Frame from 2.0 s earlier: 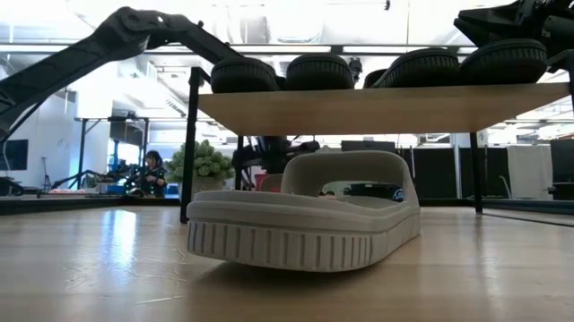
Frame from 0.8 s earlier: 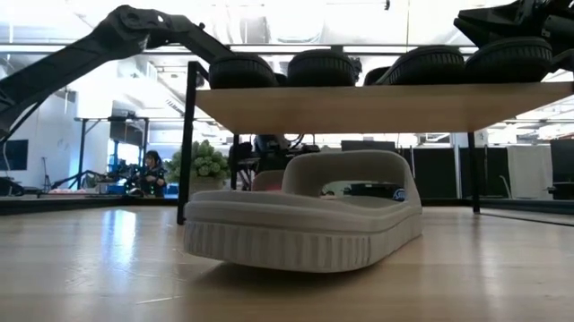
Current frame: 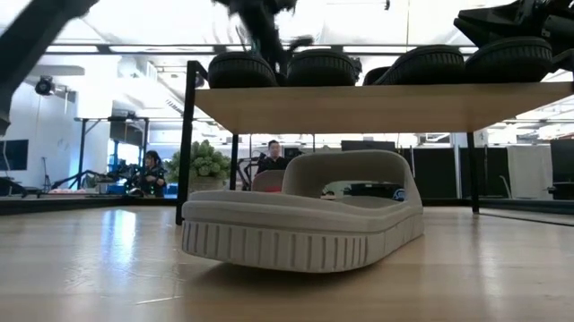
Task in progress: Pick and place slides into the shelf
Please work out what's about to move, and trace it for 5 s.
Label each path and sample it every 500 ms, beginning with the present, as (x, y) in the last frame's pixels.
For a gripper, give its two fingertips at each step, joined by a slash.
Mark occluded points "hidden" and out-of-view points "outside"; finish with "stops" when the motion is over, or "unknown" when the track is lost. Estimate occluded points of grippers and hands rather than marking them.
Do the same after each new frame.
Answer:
beige slide sandal: (303, 215) (303, 215) (303, 215) (303, 215) (305, 215) (313, 217) (364, 214) (415, 211) stops
robot's left gripper: (282, 79)/(282, 79) outside outside outside (269, 29)/(269, 29) (216, 188)/(230, 177) (262, 186)/(291, 165) (316, 172)/(337, 159) (310, 107)/(335, 78) (405, 15)/outside (416, 24)/outside

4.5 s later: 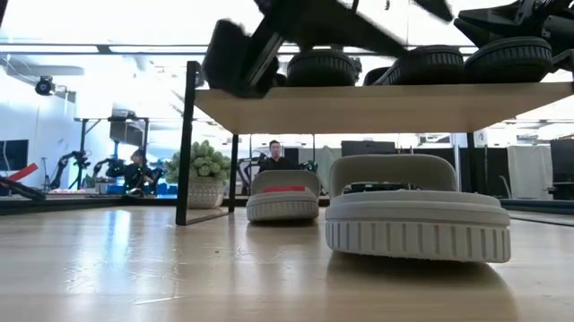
beige slide sandal: (416, 212) (416, 212) (416, 212) (416, 212) (416, 212) (416, 212) (412, 210) (400, 205) (388, 200) (382, 199) (380, 199)
robot's left gripper: (405, 15)/outside (416, 24)/outside outside outside (293, 27)/outside outside (482, 157)/(483, 155) (463, 160)/(464, 160) (438, 166)/(438, 165) (426, 170)/(426, 170) (418, 173)/(418, 172)

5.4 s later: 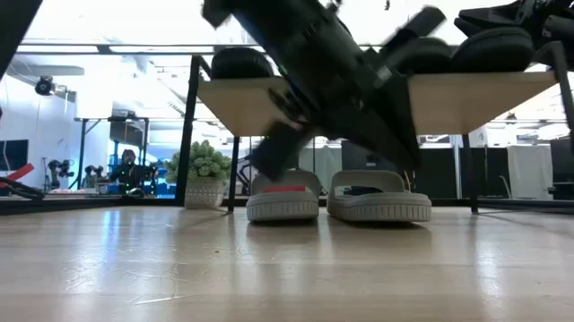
robot's left gripper: (410, 122)/(410, 122) (366, 153)/(367, 153) (301, 144)/(302, 143) (275, 167)/(275, 166) (279, 187)/(279, 187) (275, 181)/(275, 180) (268, 157)/(269, 157) (298, 134)/(299, 134) (316, 148)/(317, 148) (322, 160)/(323, 160) (300, 174)/(301, 173)

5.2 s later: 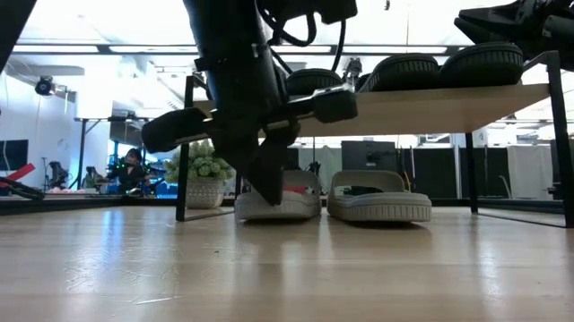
beige slide sandal: (378, 199) (378, 199) (378, 199) (378, 199) (378, 199) (378, 199) (373, 198) (361, 198) stops
robot's left gripper: (285, 176)/(286, 176) (272, 169)/(273, 169) (390, 66)/(391, 66) (475, 115)/(476, 115) (457, 144)/(458, 143) (428, 181)/(429, 181) (410, 175)/(410, 174) (388, 173)/(389, 173) (344, 92)/(345, 92) outside outside

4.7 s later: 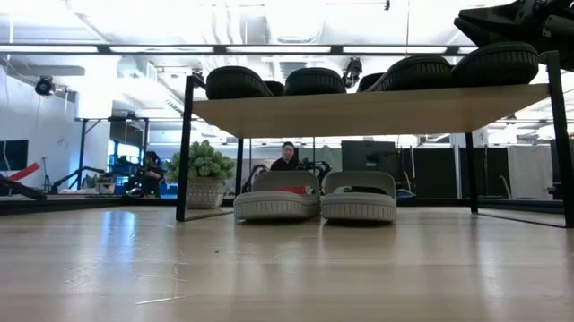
robot's left gripper: outside outside outside outside outside outside outside outside outside outside (140, 21)/(132, 8)

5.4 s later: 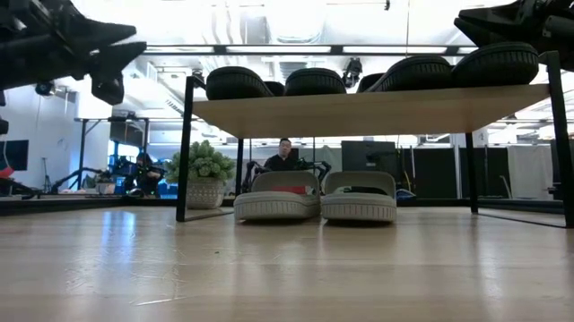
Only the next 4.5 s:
robot's left gripper: (141, 47)/(133, 34) (148, 78)/(142, 67) (150, 84)/(142, 77) (143, 72)/(135, 63) stops
robot's right gripper: (441, 1)/(439, 5) (441, 1)/(439, 5) (441, 1)/(439, 5) (441, 1)/(439, 5) (441, 1)/(439, 5) (441, 1)/(439, 5) (441, 1)/(439, 5) (434, 32)/(433, 35) (439, 31)/(437, 34) (431, 30)/(430, 32)

